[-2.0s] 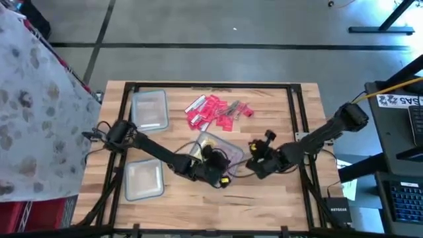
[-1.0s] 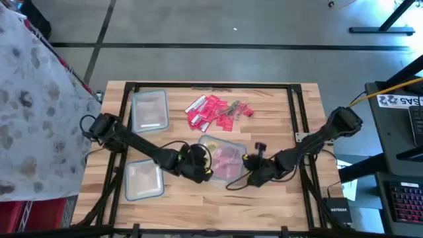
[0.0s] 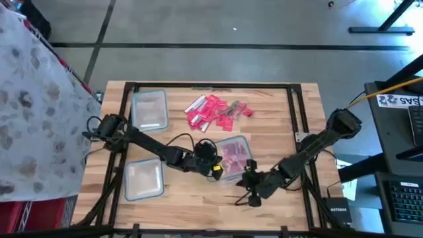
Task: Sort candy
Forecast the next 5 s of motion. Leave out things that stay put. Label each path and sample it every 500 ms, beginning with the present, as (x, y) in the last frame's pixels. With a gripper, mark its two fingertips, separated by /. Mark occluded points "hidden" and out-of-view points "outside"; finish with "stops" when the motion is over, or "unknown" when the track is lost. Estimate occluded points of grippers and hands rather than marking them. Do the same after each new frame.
clear lidded container with candy: (226, 159) (230, 154) (231, 153) (228, 156) (226, 159) (225, 159) (226, 159) (229, 161) (230, 169) (230, 176) (230, 180)
left gripper: (206, 162)/(215, 164) (212, 163)/(221, 163) (215, 161)/(224, 161) (215, 157)/(224, 158) (215, 152)/(225, 155) (216, 147)/(225, 151) (217, 152)/(226, 155) (217, 162)/(227, 165) (217, 167)/(226, 170) (216, 172)/(225, 176) (216, 170)/(225, 174)
right gripper: (236, 184)/(239, 181) (238, 175)/(241, 173) (240, 173)/(243, 171) (242, 176)/(245, 174) (244, 178)/(247, 177) (239, 174)/(242, 171) (240, 173)/(243, 170) (244, 171)/(248, 168) (243, 168)/(247, 166) (243, 165)/(247, 163) (247, 178)/(250, 175)

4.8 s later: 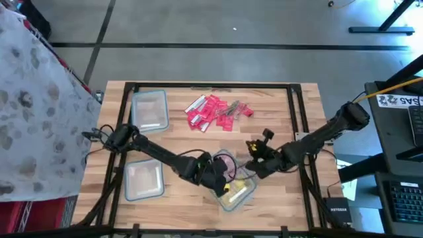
clear lidded container with candy: (231, 180) (229, 180) (225, 173) (227, 162) (230, 174) (239, 178) (252, 173) (265, 168) (273, 164) (278, 160) (282, 157)
left gripper: (215, 173)/(225, 177) (216, 166)/(225, 169) (216, 159)/(225, 163) (218, 154)/(227, 158) (220, 164)/(228, 168) (217, 170)/(225, 174) (212, 171)/(218, 174) (207, 172)/(212, 173) (202, 172)/(206, 174) (197, 172)/(201, 174) (184, 171)/(189, 174)
right gripper: (244, 166)/(248, 164) (252, 195)/(254, 193) (246, 192)/(249, 189) (242, 182)/(245, 180) (241, 180)/(243, 178) (245, 175)/(247, 174) (252, 167)/(253, 166) (258, 160)/(260, 158) (262, 158)/(264, 157) (263, 162)/(265, 160) (260, 166)/(262, 165)

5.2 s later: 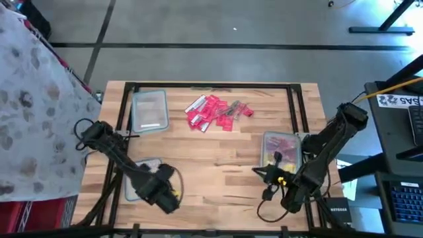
empty clear lidded container: (144, 179) (144, 179) (176, 175) (189, 177) (190, 176) (191, 176) (192, 176) (192, 175) (194, 175) (195, 160) (189, 156)
left gripper: (169, 169)/(173, 172) (147, 175)/(154, 177) (174, 173)/(180, 177) (190, 174)/(196, 178) (192, 170)/(199, 173) (192, 169)/(200, 173) (193, 168)/(200, 171) (194, 166)/(202, 169) (197, 165)/(204, 169) (205, 160)/(212, 163) (201, 157)/(209, 160)
right gripper: (252, 170)/(254, 169) (229, 182)/(231, 180) (225, 187)/(227, 185) (218, 186)/(219, 182) (213, 182)/(213, 174) (213, 181)/(211, 172) (220, 190)/(217, 183) (233, 202)/(225, 198) (223, 184)/(220, 176) (223, 171)/(222, 164) (216, 178)/(217, 171)

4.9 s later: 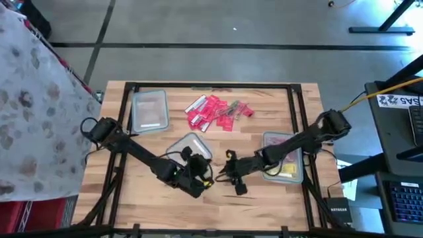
empty clear lidded container: (189, 156) (189, 155) (192, 153) (194, 151) (194, 151) (195, 151) (196, 152) (196, 154) (196, 155) (198, 157) (198, 160)
left gripper: (203, 157)/(211, 161) (193, 155)/(200, 159) (194, 154)/(202, 158) (197, 151)/(204, 155) (197, 151)/(204, 155) (198, 149)/(206, 151) (198, 151)/(206, 153) (199, 153)/(207, 155) (199, 154)/(207, 156) (202, 155)/(210, 157) (202, 157)/(211, 160)
right gripper: (218, 178)/(219, 172) (209, 174)/(208, 165) (210, 169)/(208, 162) (211, 167)/(210, 161) (211, 165)/(210, 160) (211, 165)/(212, 159) (213, 168)/(213, 161) (215, 173)/(213, 164) (216, 179)/(214, 170) (220, 178)/(219, 171) (224, 177)/(222, 170)

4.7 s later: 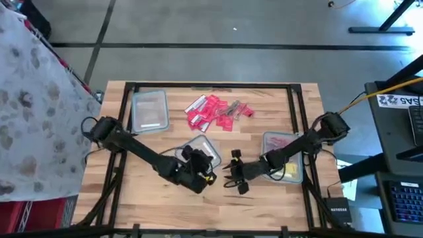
empty clear lidded container: (198, 158) (198, 162) (198, 166) (198, 170) (199, 170) (200, 171) (200, 170) (200, 170) (203, 169) (206, 168) (203, 164)
left gripper: (204, 155)/(212, 158) (201, 158)/(210, 161) (199, 161)/(207, 164) (197, 164)/(205, 167) (199, 164)/(207, 168) (200, 165)/(208, 168) (200, 164)/(208, 167) (200, 163)/(208, 167) (202, 164)/(210, 167) (204, 164)/(212, 167) (202, 160)/(209, 163)
right gripper: (223, 177)/(221, 169) (224, 178)/(223, 171) (225, 179)/(224, 173) (225, 180)/(225, 175) (218, 173)/(217, 164) (220, 176)/(218, 168) (221, 177)/(219, 169) (222, 173)/(220, 165) (224, 163)/(223, 153) (226, 151)/(227, 140) (224, 154)/(224, 144)

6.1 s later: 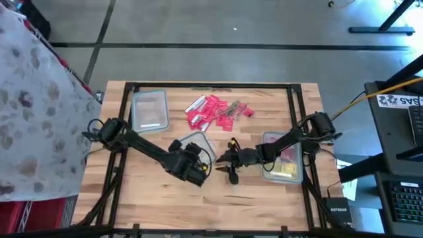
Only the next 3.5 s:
empty clear lidded container: (194, 154) (196, 155) (198, 157) (202, 156) stops
left gripper: (192, 149)/(200, 153) (194, 151)/(202, 154) (195, 153)/(203, 156) (198, 153)/(206, 156) (198, 155)/(206, 159) stops
right gripper: (215, 169)/(215, 162) (217, 171)/(216, 164) (219, 173)/(217, 166) (217, 170)/(218, 163) (218, 168)/(219, 161) (220, 165)/(221, 157) (224, 175)/(222, 168) (227, 186)/(223, 179)

